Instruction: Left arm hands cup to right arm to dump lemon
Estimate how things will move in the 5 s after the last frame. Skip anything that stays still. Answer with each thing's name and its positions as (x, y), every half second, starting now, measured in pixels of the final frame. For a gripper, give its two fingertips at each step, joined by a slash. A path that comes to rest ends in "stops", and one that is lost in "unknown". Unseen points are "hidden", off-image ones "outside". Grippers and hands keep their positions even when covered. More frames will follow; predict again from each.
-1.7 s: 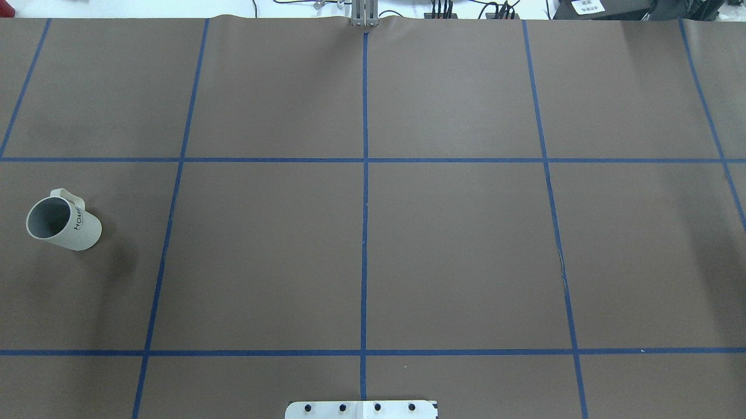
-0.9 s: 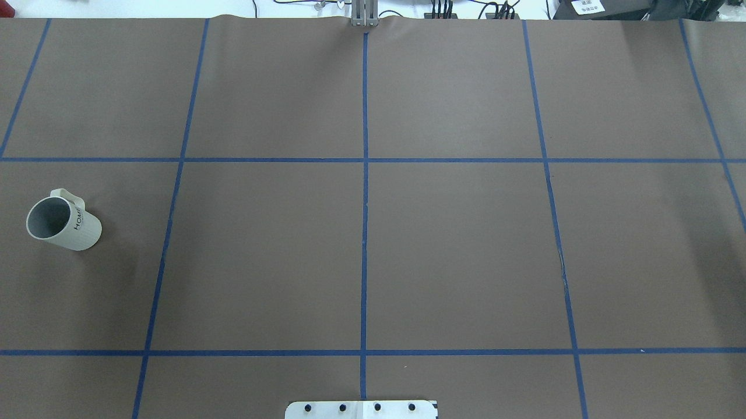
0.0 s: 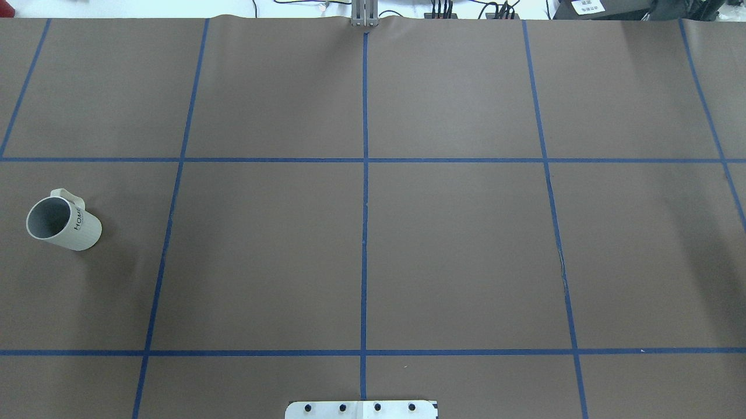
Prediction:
white mug: (64, 222) (64, 222) (64, 222) (64, 222) (64, 222) (79, 195) (101, 156) (143, 127) (213, 112) (284, 96) (338, 102)
robot's left gripper: outside outside/(16, 204) outside/(39, 218) (12, 226)/(56, 223) (25, 226)/(52, 225) (52, 222)/(54, 222) (67, 174)/(69, 174) (107, 118)/(109, 118) (175, 100)/(177, 99) (265, 105)/(266, 104) (322, 114)/(323, 113)
robot's right gripper: outside outside outside outside outside outside (736, 77)/outside (613, 66)/(656, 50) (517, 86)/(557, 67) (419, 151)/(458, 127) (393, 175)/(433, 150)

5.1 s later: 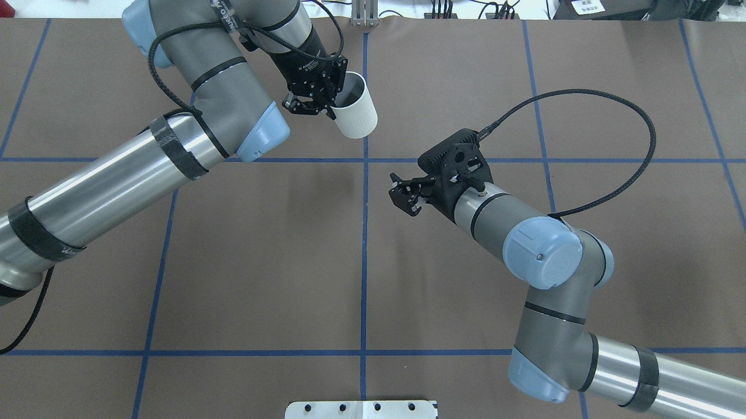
white mug: (353, 105) (375, 125) (396, 144) (406, 155) (409, 159) (420, 152) (435, 141) (450, 130) (549, 104) (683, 122) (742, 170)
robot's left gripper: (332, 116)/(333, 115) (356, 133)/(357, 132) (374, 152)/(375, 151) (386, 167)/(387, 166) (390, 174)/(392, 172) (393, 170)/(395, 169) (376, 162)/(412, 133) (330, 112)/(369, 75) (268, 83)/(307, 47) (219, 83)/(259, 49) (212, 81)/(253, 47)
robot's right gripper: (394, 176)/(434, 151) (395, 176)/(435, 151) (389, 178)/(429, 153) (388, 178)/(428, 153) (389, 179)/(428, 154) (389, 183)/(425, 161) (390, 183)/(426, 161) (425, 157)/(461, 136) (519, 122)/(560, 104) (649, 139)/(695, 126) (739, 176)/outside

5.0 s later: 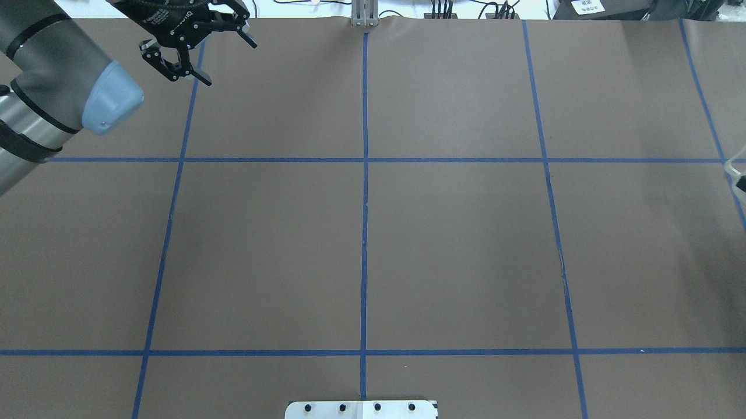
robot's left gripper: (212, 81)/(253, 47) (214, 78)/(256, 43) (214, 75)/(256, 40) (209, 70)/(251, 34) (208, 68)/(249, 31) (205, 63)/(246, 26) (206, 65)/(248, 28) (209, 65)/(250, 28) stops
robot's right gripper: (739, 176)/outside outside outside outside outside outside outside outside stops

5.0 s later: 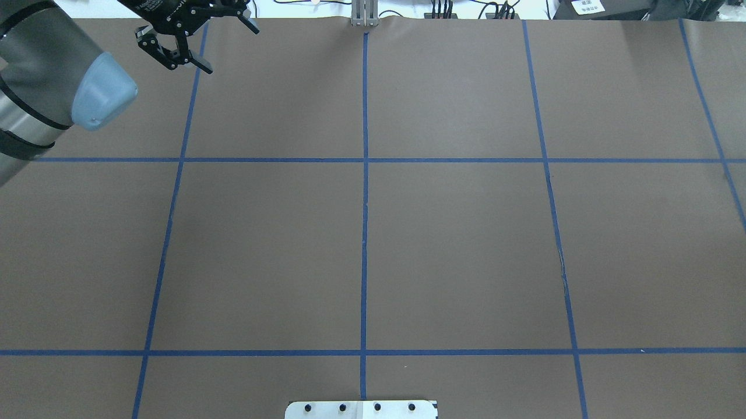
white mug: hidden hidden hidden hidden hidden hidden hidden (620, 6) (525, 14) (472, 34) (424, 59)
robot's left gripper: (213, 69)/(254, 32) (214, 70)/(255, 34) (215, 72)/(257, 36) (215, 74)/(257, 38) (215, 76)/(257, 41) (213, 76)/(255, 41) (209, 77)/(251, 44) (208, 79)/(249, 47) (212, 82)/(254, 51) (232, 95)/(275, 65) (233, 100)/(276, 70)
robot's right gripper: outside outside outside outside outside outside outside (613, 18)/(659, 4) (506, 41)/(550, 23) (458, 64)/(501, 45) (413, 87)/(454, 67)

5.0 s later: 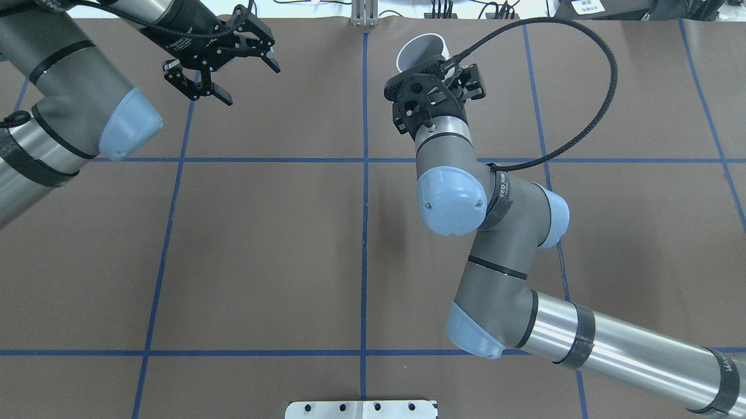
white mug: (424, 59) (403, 68) (396, 71) (393, 76) stops
robot's left gripper: (233, 100)/(276, 70) (246, 99)/(290, 69) (293, 92)/(340, 63) (325, 84)/(372, 55) (336, 85)/(377, 60) (347, 99)/(384, 77) (361, 104)/(389, 89) (367, 104)/(385, 95) (372, 102)/(379, 98) stops
robot's right gripper: (413, 87)/(454, 67) (393, 95)/(433, 75) (388, 97)/(428, 77) (386, 102)/(425, 82) stops

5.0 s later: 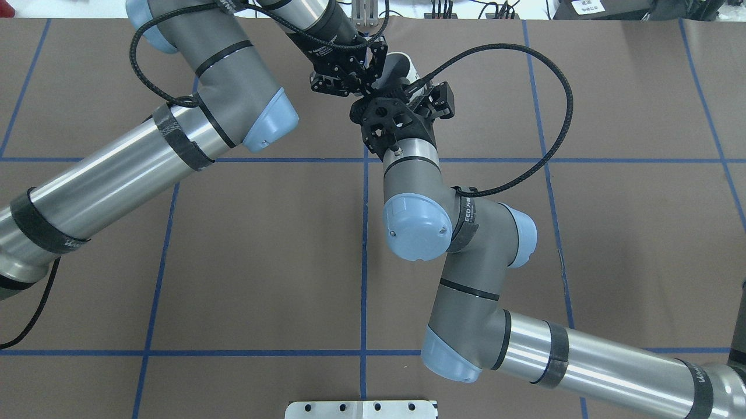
white mug: (393, 77) (373, 44) (312, 13) (234, 3) (160, 22) (95, 56) (52, 102) (60, 160) (64, 192) (67, 208) (69, 213)
robot's left gripper: (373, 99)/(376, 98) (352, 62)/(354, 60) (292, 13)/(294, 11) outside (127, 10)/(129, 9) (61, 50)/(63, 50) (21, 102)/(23, 102) (35, 160)/(37, 160) (39, 196)/(41, 196) (44, 207)/(48, 207) (31, 205)/(62, 207)
robot's right gripper: (383, 105)/(427, 82) (383, 105)/(428, 82) (385, 94)/(432, 72) (418, 34)/(468, 22) (456, 3)/(504, 3) (508, 6)/(555, 14) (582, 28)/(630, 35) (642, 75)/(694, 73) (681, 108)/(733, 103) (700, 122)/outside (707, 128)/outside

